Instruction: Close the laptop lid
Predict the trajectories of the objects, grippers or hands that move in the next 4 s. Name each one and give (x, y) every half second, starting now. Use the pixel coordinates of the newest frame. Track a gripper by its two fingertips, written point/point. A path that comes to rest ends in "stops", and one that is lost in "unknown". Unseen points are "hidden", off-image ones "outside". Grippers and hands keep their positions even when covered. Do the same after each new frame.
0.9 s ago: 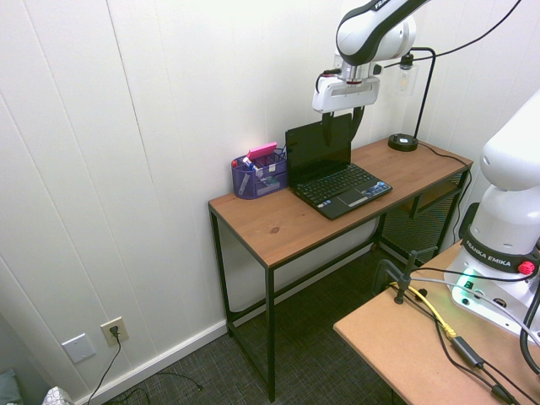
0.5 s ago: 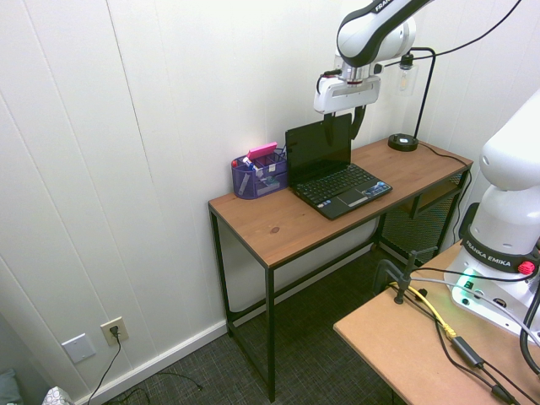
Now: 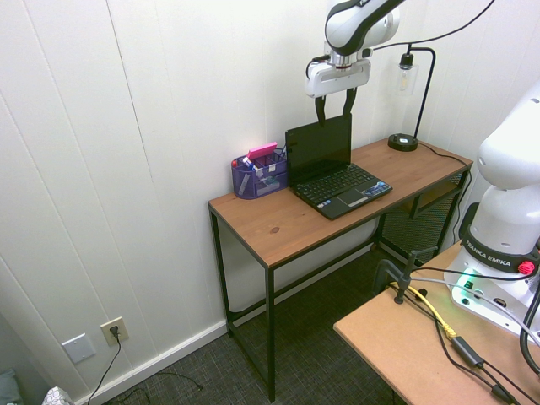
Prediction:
black laptop: (332, 169) (332, 169) (332, 169) (332, 169) (332, 169) (333, 169) (334, 170) (338, 176) (342, 189)
robot gripper: (322, 127)/(345, 120) (313, 117)/(335, 110) (304, 121)/(326, 116) (300, 126)/(318, 122) (305, 130)/(314, 128) (311, 136)/(316, 134) (319, 142)/(321, 141) (333, 155)/(336, 154) (348, 181)/(351, 180)

